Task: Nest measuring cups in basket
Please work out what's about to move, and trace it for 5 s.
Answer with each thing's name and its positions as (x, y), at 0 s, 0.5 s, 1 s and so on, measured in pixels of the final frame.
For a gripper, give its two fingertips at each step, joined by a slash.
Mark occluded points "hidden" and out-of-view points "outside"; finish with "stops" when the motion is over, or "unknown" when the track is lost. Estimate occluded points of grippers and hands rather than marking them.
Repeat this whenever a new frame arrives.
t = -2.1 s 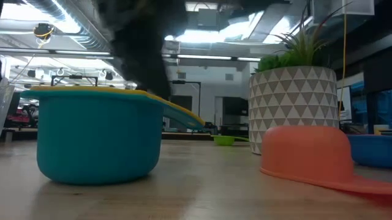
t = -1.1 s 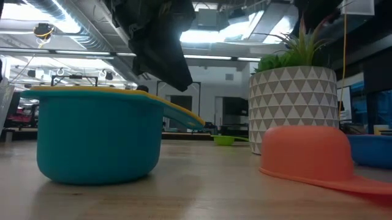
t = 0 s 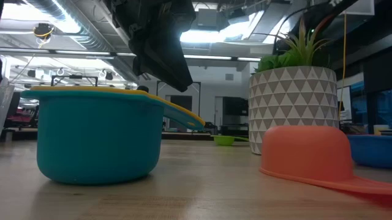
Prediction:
purple measuring cup: hidden hidden hidden hidden hidden hidden hidden hidden (249, 89) (237, 81) (225, 73)
robot's left gripper: (186, 90)/(190, 85) (186, 90)/(190, 85) (186, 90)/(190, 85) (186, 90)/(190, 85) (186, 90)/(190, 85) (186, 90)/(190, 85) (186, 90)/(190, 85) (192, 89)/(197, 85) (220, 65)/(226, 60) (220, 49)/(225, 45) (212, 50)/(216, 45)
robot's right gripper: (291, 111)/(295, 112) (293, 126)/(297, 127) (293, 134)/(298, 136) (294, 135)/(298, 136) (288, 129)/(292, 131) (291, 135)/(295, 137) (289, 140)/(291, 141) (277, 133)/(277, 133) (250, 92)/(251, 92) (235, 82)/(235, 82) (227, 77)/(227, 77)

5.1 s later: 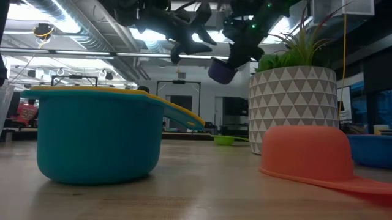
purple measuring cup: (222, 71) (225, 72) (222, 70) (222, 69) (221, 68) (216, 65) (209, 70) (214, 66) hidden hidden (130, 0)
robot's left gripper: (212, 50)/(216, 46) (211, 51)/(215, 46) (210, 52)/(214, 47) (210, 52)/(213, 47) (210, 53)/(214, 48) (211, 52)/(214, 48) (213, 49)/(213, 49) (218, 47)/(218, 47) (235, 3)/(235, 2) outside outside
robot's right gripper: (225, 75)/(225, 75) (228, 75)/(228, 75) (225, 72)/(225, 73) (222, 70)/(222, 70) (223, 69)/(223, 69) (219, 67)/(219, 67) (218, 67)/(219, 67) (230, 52)/(233, 53) (277, 27)/(278, 32) (294, 46)/(292, 51) (292, 54)/(290, 59)

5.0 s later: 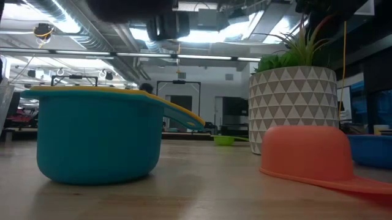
purple measuring cup: (130, 0) (105, 31) (104, 58) (109, 60) (112, 65) (116, 61) (121, 53) (120, 51) (115, 58) (114, 71) (116, 87)
robot's left gripper: outside outside (199, 12)/(199, 11) (204, 22)/(204, 20) (213, 32)/(213, 30) (223, 28)/(223, 27) (231, 17)/(231, 16) (224, 24)/(225, 23) (219, 32)/(222, 25) (212, 42)/(221, 21) (213, 58)/(225, 33)

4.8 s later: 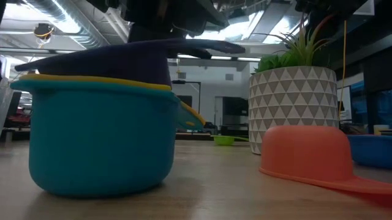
purple measuring cup: (115, 79) (118, 98) (118, 98) (118, 98) (118, 98) (118, 98) (118, 98) (118, 98) (114, 100) (107, 104) (103, 106)
robot's left gripper: (209, 54)/(221, 27) (223, 61)/(232, 39) (260, 7)/outside (192, 38)/(197, 20) (160, 73)/(164, 65) (155, 78)/(159, 71) (161, 83)/(165, 78) (158, 122)/(162, 122) (162, 127)/(166, 125) (165, 126)/(169, 123) (163, 126)/(167, 122)
robot's right gripper: (292, 53)/(290, 58) (289, 46)/(286, 51) (288, 42)/(285, 48) outside outside outside outside outside (255, 101)/(226, 118) (200, 110)/(196, 119) (194, 107)/(192, 116)

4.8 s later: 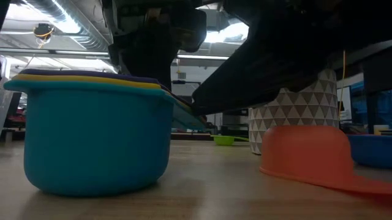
robot's left gripper: (163, 126)/(167, 122) (163, 125)/(167, 122) (164, 125)/(168, 122) (164, 125)/(169, 122) (165, 125)/(169, 122) (164, 125)/(169, 122) (166, 125)/(170, 121) (166, 124)/(171, 121) (168, 124)/(173, 120) stops
robot's right gripper: (192, 110)/(190, 118) (226, 25)/(210, 56) outside outside outside outside outside outside outside outside/(387, 48) (339, 36)/(307, 64)

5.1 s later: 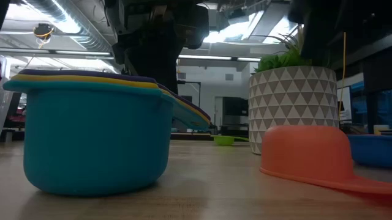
coral measuring cup: (314, 159) (314, 159) (314, 159) (314, 159) (314, 159) (311, 158) (314, 158) (321, 157) (328, 155) hidden hidden
robot's left gripper: (170, 123)/(175, 119) (173, 122)/(178, 118) (173, 122)/(178, 118) (173, 122)/(178, 118) (173, 120)/(178, 117) (170, 86)/(174, 78) (164, 68)/(167, 57) (164, 68)/(167, 57) (161, 66)/(163, 55) outside outside
robot's right gripper: (340, 42)/(303, 66) (321, 75)/(285, 81) (311, 90)/(276, 90) (300, 88)/(265, 94) (307, 110)/(263, 109) (302, 142)/(262, 133) (313, 169)/(270, 153) (310, 167)/(272, 153) (364, 121)/(291, 135) outside/(283, 45) outside

